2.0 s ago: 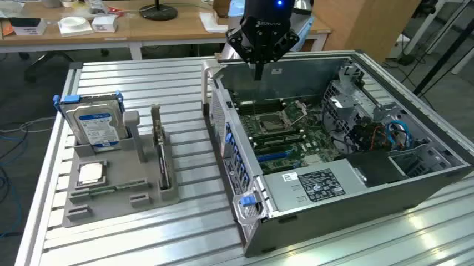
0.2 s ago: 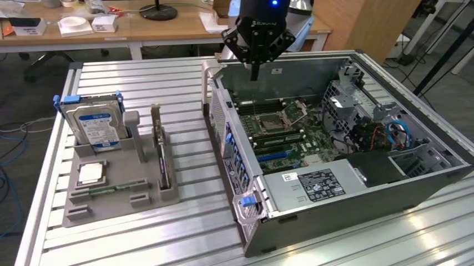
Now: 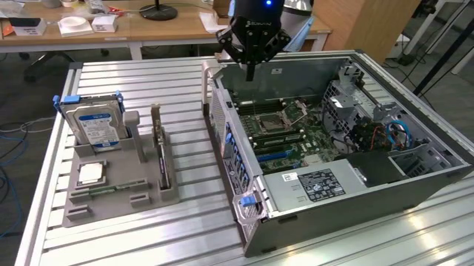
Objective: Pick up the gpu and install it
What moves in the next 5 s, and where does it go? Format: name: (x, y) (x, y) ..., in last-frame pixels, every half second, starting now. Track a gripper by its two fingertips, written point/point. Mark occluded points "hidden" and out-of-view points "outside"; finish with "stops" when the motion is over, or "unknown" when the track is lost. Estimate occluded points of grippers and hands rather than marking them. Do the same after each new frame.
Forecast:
black two-finger robot gripper: (248, 81)/(251, 81) (240, 81)/(244, 81) (237, 81)/(240, 81) (236, 81)/(240, 81) (236, 81)/(239, 81) (235, 81)/(239, 81) (234, 81)/(238, 81) stops

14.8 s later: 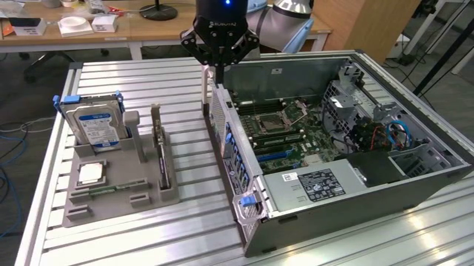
black two-finger robot gripper: (218, 83)/(221, 83) (217, 83)/(221, 83) (216, 83)/(220, 83) (215, 83)/(218, 83) (214, 84)/(217, 84) (213, 84)/(216, 84) (211, 85)/(215, 85) (211, 85)/(214, 85) stops

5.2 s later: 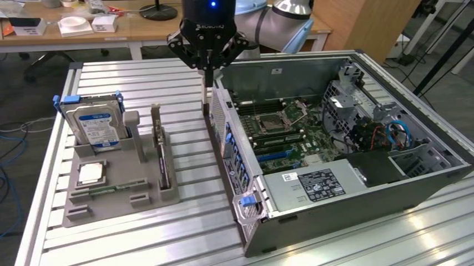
black two-finger robot gripper: (207, 86)/(211, 86) (205, 87)/(209, 87) (204, 87)/(208, 87) (202, 88)/(207, 88) (201, 88)/(205, 88) (200, 88)/(204, 88) (198, 89)/(203, 89) (197, 89)/(201, 89) (195, 89)/(200, 89) (193, 90)/(198, 90) (191, 90)/(196, 90)

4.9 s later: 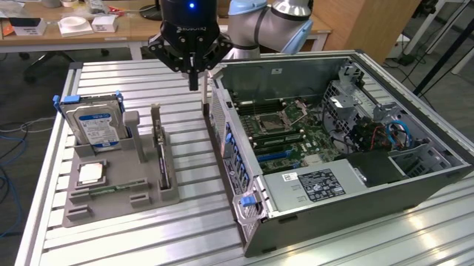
black two-finger robot gripper: (192, 90)/(196, 90) (189, 91)/(194, 91) (186, 92)/(191, 92) (184, 92)/(189, 92) (182, 93)/(186, 93) (179, 93)/(183, 93) (176, 94)/(180, 94) (172, 94)/(177, 94) (169, 95)/(174, 95) (166, 95)/(170, 95) (162, 96)/(167, 96)

